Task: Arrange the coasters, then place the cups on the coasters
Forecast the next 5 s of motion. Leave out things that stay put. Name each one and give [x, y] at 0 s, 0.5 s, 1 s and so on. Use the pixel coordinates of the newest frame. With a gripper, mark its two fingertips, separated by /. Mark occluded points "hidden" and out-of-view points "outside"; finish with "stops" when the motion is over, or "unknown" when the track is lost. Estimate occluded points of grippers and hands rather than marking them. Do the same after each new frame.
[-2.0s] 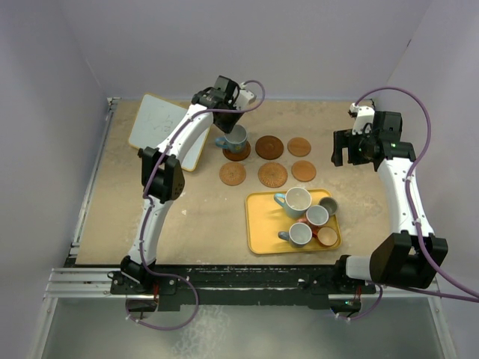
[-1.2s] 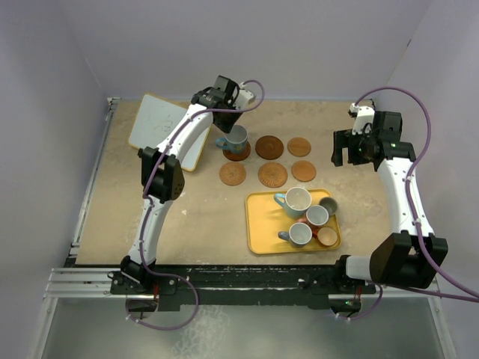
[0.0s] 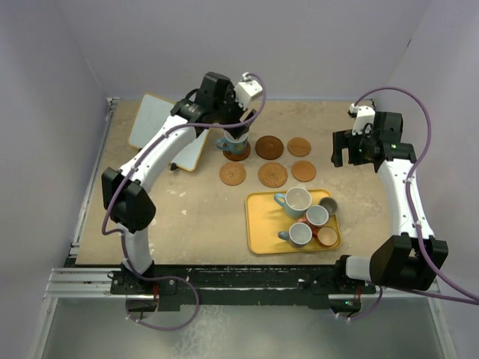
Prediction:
large light blue mug: [296, 202] [296, 202] [296, 202] [296, 202] [296, 202] [295, 202] [291, 197] [277, 177] [255, 157] [234, 151] [231, 157]
robot's left gripper: [236, 114]/[249, 131] [275, 146]/[282, 169] [290, 168]/[294, 191] [298, 181]/[301, 197] [299, 186]/[301, 195] [298, 192]/[299, 195] [293, 187]/[293, 188] [280, 163]/[281, 165] [252, 142]/[253, 144] [233, 139]/[234, 140] [227, 148]/[228, 149]

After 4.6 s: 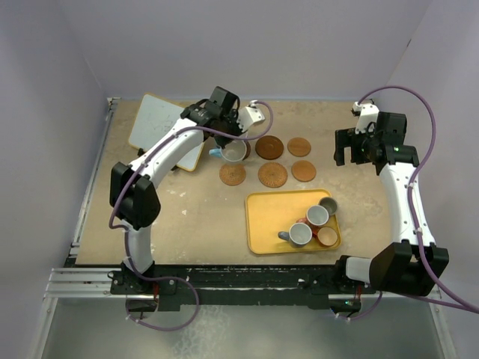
large light blue mug: [231, 151] [231, 159] [231, 162] stops
pink mug: [315, 218] [315, 218] [315, 218] [315, 218] [315, 218] [315, 218] [315, 218] [315, 218] [313, 217] [309, 205] [304, 177]
robot's left gripper: [231, 140]/[231, 142] [228, 150]/[228, 151] [231, 152]/[231, 153] [230, 153]/[231, 154] [228, 149]/[234, 157] [221, 135]/[231, 153] [218, 138]/[228, 157] [214, 144]/[224, 163] [213, 142]/[224, 161] [213, 143]/[224, 162] [208, 142]/[220, 161]
robot's right gripper: [335, 156]/[363, 151] [335, 156]/[363, 151] [335, 156]/[362, 151] [335, 156]/[362, 151] [335, 157]/[362, 152] [333, 163]/[358, 154] [319, 207]/[335, 193] [319, 215]/[325, 208] [316, 214]/[318, 212] [313, 201]/[314, 200] [310, 172]/[311, 171]

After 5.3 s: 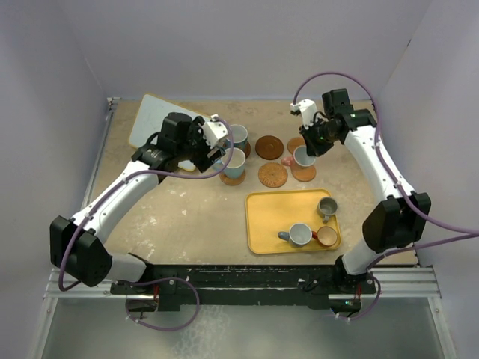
pink mug: [302, 157] [292, 137] [284, 134] [278, 135] [272, 137] stops
robot's left gripper: [204, 139]/[216, 158] [185, 137]/[202, 156] [177, 143]/[196, 161] [180, 144]/[199, 162] stops
robot's right gripper: [308, 153]/[309, 152] [300, 132]/[301, 132] [290, 124]/[291, 124] [290, 127]/[291, 126] [280, 131]/[281, 131] [278, 132]/[279, 132] stops

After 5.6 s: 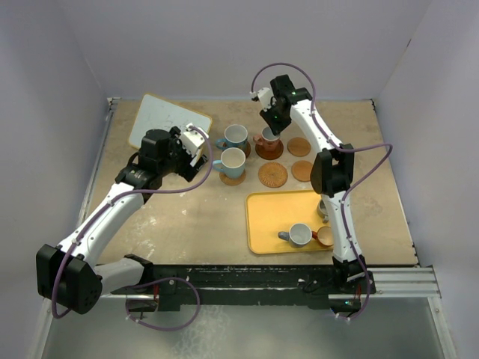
robot's left gripper: [183, 147]/[201, 164] [184, 147]/[201, 165] [183, 147]/[201, 165] [181, 144]/[199, 165] [164, 136]/[187, 154] [162, 135]/[188, 152] [169, 147]/[193, 162] stops
robot's right gripper: [274, 134]/[277, 131] [271, 136]/[279, 129] [279, 124]/[292, 111] [295, 145]/[308, 130] [303, 179]/[316, 159] [303, 205]/[315, 185] [299, 214]/[309, 197] [300, 223]/[306, 207] [300, 228]/[303, 219] [297, 229]/[299, 224] [298, 227]/[299, 225]

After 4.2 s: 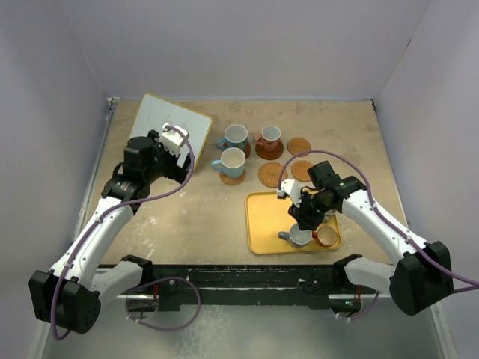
blue-grey mug: [298, 235] [297, 232] [296, 229] [290, 207] [284, 185] [280, 172] [278, 167] [274, 166] stops
robot's right gripper: [299, 228]/[302, 220] [298, 228]/[299, 225] [298, 225]/[299, 224] [293, 197]/[293, 196] [287, 175]/[288, 173] [285, 164]/[286, 163] [283, 160]/[284, 158] [275, 159]/[276, 158] stops

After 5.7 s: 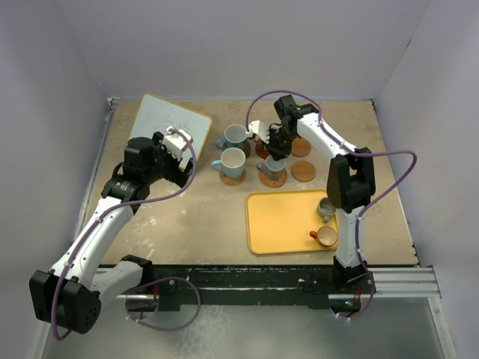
small olive-grey cup: [327, 208] [327, 208] [327, 208] [327, 208] [327, 208] [327, 208] [326, 209] [323, 208] [320, 199] [317, 187] [314, 177]
robot's left gripper: [172, 152]/[194, 169] [172, 153]/[194, 170] [167, 151]/[190, 168] [154, 146]/[180, 161] [155, 147]/[181, 161] stops
robot's right gripper: [275, 160]/[275, 157] [274, 161]/[275, 152] [283, 143]/[288, 130] [314, 172]/[320, 160] [324, 200]/[329, 190] [323, 201]/[327, 193] [324, 201]/[327, 196] [325, 201]/[326, 199] [324, 202]/[324, 200] [321, 186]/[322, 185] [321, 170]/[322, 169]

